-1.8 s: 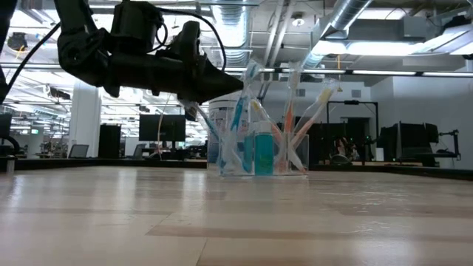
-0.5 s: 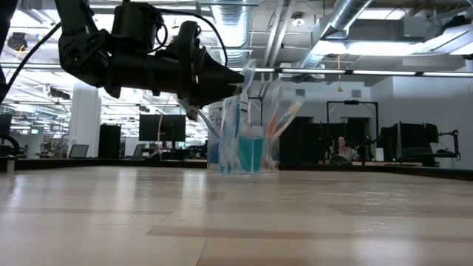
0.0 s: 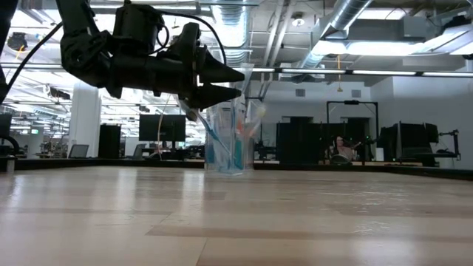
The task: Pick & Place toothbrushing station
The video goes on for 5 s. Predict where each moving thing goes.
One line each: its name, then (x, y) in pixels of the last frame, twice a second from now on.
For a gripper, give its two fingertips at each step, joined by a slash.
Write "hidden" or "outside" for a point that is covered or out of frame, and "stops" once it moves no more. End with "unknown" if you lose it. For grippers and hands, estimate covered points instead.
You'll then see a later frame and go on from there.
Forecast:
clear plastic organizer: (230, 154) (230, 154) (231, 154) (230, 154) (228, 153) (221, 152) (217, 152) (217, 152) (213, 152) (208, 151) (205, 151)
wrapped blue toothbrush: (211, 132) (211, 132) (211, 132) (207, 131) (202, 130) (191, 127) (185, 127) (184, 128) (180, 126) (175, 127) (170, 129)
wrapped blue toothbrush: (234, 119) (234, 119) (234, 120) (229, 120) (225, 121) (215, 123) (209, 124) (207, 125) (202, 126) (196, 127) (190, 129)
wrapped orange toothbrush: (240, 128) (239, 128) (240, 128) (239, 128) (236, 129) (231, 130) (229, 130) (228, 130) (226, 130) (224, 130) (221, 130)
wrapped orange toothbrush: (235, 137) (235, 137) (236, 137) (236, 137) (235, 137) (232, 137) (231, 137) (230, 137) (229, 137) (226, 137) (224, 137)
small blue mouthwash bottle: (236, 150) (236, 150) (237, 150) (235, 150) (232, 149) (224, 149) (221, 149) (220, 149) (218, 149) (214, 149) (209, 149)
small blue mouthwash bottle: (231, 150) (231, 150) (232, 150) (231, 150) (228, 149) (217, 149) (212, 149) (210, 149) (207, 149) (202, 149) (197, 149)
robot's left gripper: (241, 94)/(244, 79) (241, 94)/(244, 79) (240, 96)/(243, 82) (239, 91)/(241, 75) (232, 96)/(236, 81) (221, 95)/(225, 81) (218, 96)/(221, 82) (215, 100)/(220, 87) (215, 100)/(220, 88) (204, 101)/(209, 89) (204, 103)/(209, 91)
robot's right gripper: outside outside outside outside outside outside outside outside outside outside (248, 52)/(248, 58)

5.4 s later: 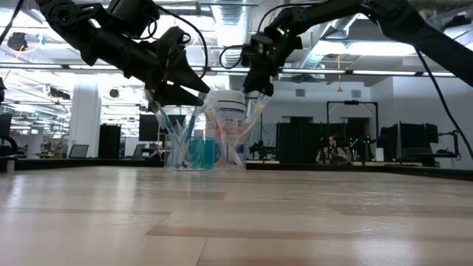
wrapped blue toothbrush: (170, 129) (169, 123) (166, 120) (161, 108) (156, 96) (159, 88) (169, 88) (170, 102) (172, 115) (177, 119) (181, 122)
small blue mouthwash bottle: (197, 149) (197, 149) (197, 149) (197, 149) (197, 149) (197, 149) (197, 149) (197, 149) (200, 149) (208, 150) (216, 150)
robot's left gripper: (204, 104)/(209, 91) (204, 95)/(210, 82) (200, 87)/(206, 74) (192, 101)/(199, 89) (184, 47)/(187, 31) (193, 49)/(194, 35) (200, 47)/(201, 37) (202, 69)/(204, 59) (206, 86)/(208, 76) (219, 89)/(222, 70) (222, 84)/(225, 66)
robot's right gripper: (245, 86)/(246, 90) (259, 20)/(259, 26) (296, 32)/(297, 37) (263, 55)/(264, 60) (251, 26)/(253, 31) (254, 20)/(256, 24) (253, 19)/(255, 23) (253, 18)/(255, 22) (255, 21)/(257, 26) (256, 19)/(258, 24) (255, 17)/(257, 22)

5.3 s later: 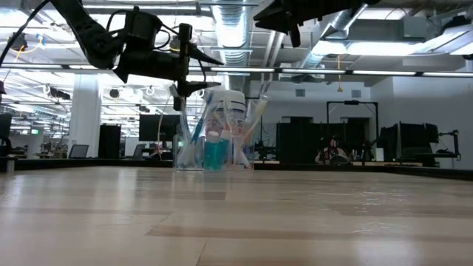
wrapped blue toothbrush: (184, 124) (185, 124) (183, 110) (181, 98) (184, 73) (187, 48) (193, 33) (200, 24) (211, 25) (219, 27) (220, 23)
robot's left gripper: (221, 84)/(224, 65) (219, 79)/(220, 63) (210, 60)/(210, 52) (199, 48)/(199, 45) (196, 37)/(196, 36) outside outside outside outside outside outside
robot's right gripper: (253, 19)/(255, 24) (253, 17)/(254, 22) (255, 12)/(256, 17) (258, 7)/(259, 12) (259, 8)/(260, 13) (241, 9)/(242, 14) (212, 1)/(214, 11) (201, 4)/(203, 14) (199, 2)/(200, 12) (200, 3)/(201, 12) (200, 8)/(200, 9)

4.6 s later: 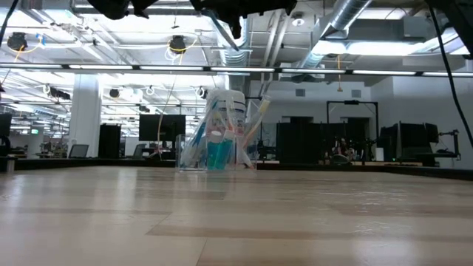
wrapped blue toothbrush: (220, 27) (220, 22) (213, 18) (205, 15) (203, 28) (204, 23) (206, 21) (206, 21) (204, 21) (202, 21) (200, 22)
robot's left gripper: outside outside outside (171, 21)/(169, 12) (187, 14)/outside (193, 13)/outside (200, 8)/outside (204, 13)/outside (204, 16)/(202, 1) (207, 9)/outside (206, 8)/outside
robot's right gripper: (200, 4)/(201, 11) (200, 8)/(200, 9) (202, 4)/(202, 5) (203, 7)/(203, 8) (197, 16)/(197, 17) (199, 19)/(199, 20) (202, 21)/(202, 22) (200, 18)/(201, 19) (198, 15)/(199, 16) (198, 14)/(198, 15) (197, 9)/(197, 10)

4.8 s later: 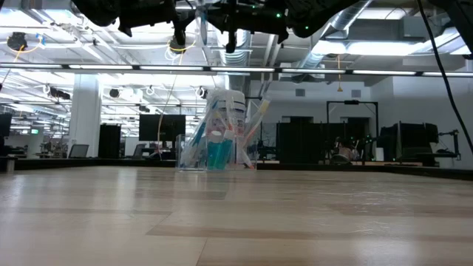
wrapped blue toothbrush: (202, 21) (196, 24) (191, 33) (193, 64) (191, 92) (189, 113) (194, 126) stops
robot's left gripper: (207, 9)/outside (205, 4)/(205, 2) (197, 12)/(197, 11) (199, 42)/(198, 41) (199, 64)/(199, 64) (199, 85)/(199, 84) (204, 103)/(204, 102) (206, 104)/(206, 103) (205, 104)/(205, 96) (197, 63)/(197, 53) (151, 3)/outside
robot's right gripper: (198, 9)/(198, 10) (196, 8)/(196, 8) (201, 5)/(201, 26) (245, 2)/(246, 13) outside/(259, 1) outside outside outside outside outside outside

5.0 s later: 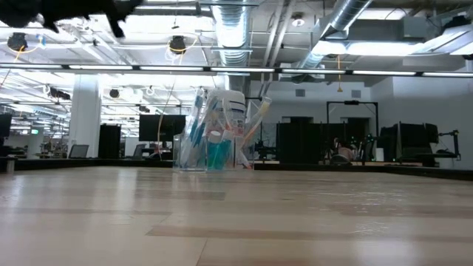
robot's left gripper: (151, 3)/outside outside outside outside (104, 23)/(91, 10) (126, 64)/(122, 55) (133, 106)/(136, 99) (135, 55)/(132, 46) (119, 20)/(108, 7) (111, 5)/outside outside
robot's right gripper: outside outside outside (388, 3)/(377, 19) (363, 70)/(357, 83) (363, 71)/(357, 85) (359, 68)/(356, 83) (359, 71)/(355, 85) (359, 80)/(356, 92) stops

